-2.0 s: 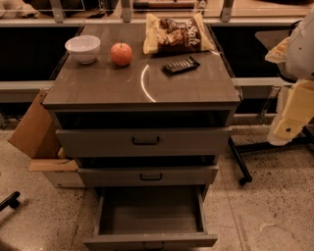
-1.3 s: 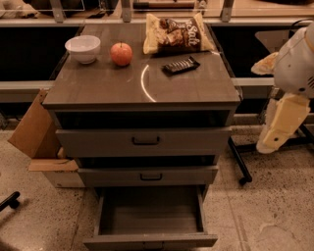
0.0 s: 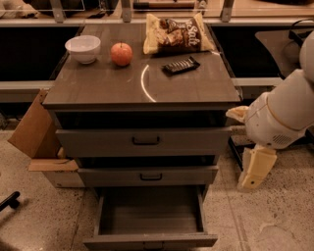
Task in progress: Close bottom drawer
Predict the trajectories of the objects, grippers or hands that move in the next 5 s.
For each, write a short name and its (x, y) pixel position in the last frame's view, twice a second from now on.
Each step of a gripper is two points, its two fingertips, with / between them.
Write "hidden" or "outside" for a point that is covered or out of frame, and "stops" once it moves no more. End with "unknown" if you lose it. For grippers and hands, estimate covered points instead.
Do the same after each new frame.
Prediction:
robot gripper with yellow fingers: (226, 114)/(243, 189) (217, 142)/(230, 215) (212, 155)/(225, 226) (210, 164)/(223, 232) (208, 179)/(220, 244) (204, 190)/(217, 249) (203, 198)/(216, 249) (201, 204)/(216, 249) (196, 211)/(216, 249) (193, 219)/(211, 249) (191, 233)/(203, 249)

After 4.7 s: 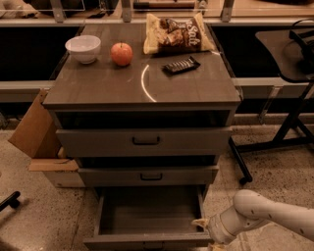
grey drawer with black handle: (151, 219) (151, 219) (151, 219) (151, 219) (151, 219) (151, 219) (151, 217) (151, 215) (151, 214) stops
robot gripper with yellow fingers: (192, 223)/(209, 249) (191, 238)/(200, 249) (191, 246)/(195, 249) (191, 249)/(193, 249) (191, 249)/(193, 249) (191, 249)/(193, 249) (191, 249)/(193, 249) (189, 248)/(191, 249) (188, 245)/(190, 248) (187, 242)/(189, 245) (186, 239)/(187, 243)

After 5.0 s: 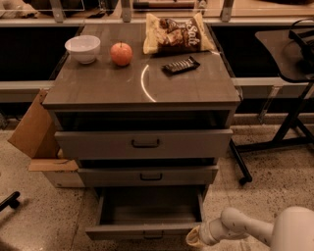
grey drawer with black handle: (151, 212) (151, 207) (151, 203) (151, 201) (150, 199) (150, 196) (150, 195) (150, 192) stops
robot gripper with yellow fingers: (186, 239)/(187, 243) (186, 233)/(187, 236) (185, 226)/(187, 230) (185, 217)/(187, 221) (182, 210)/(183, 213) (178, 204)/(179, 208) (177, 202)/(178, 205) (177, 199)/(178, 202) (178, 199)/(179, 201) (179, 204)/(180, 207) (181, 216)/(182, 219)

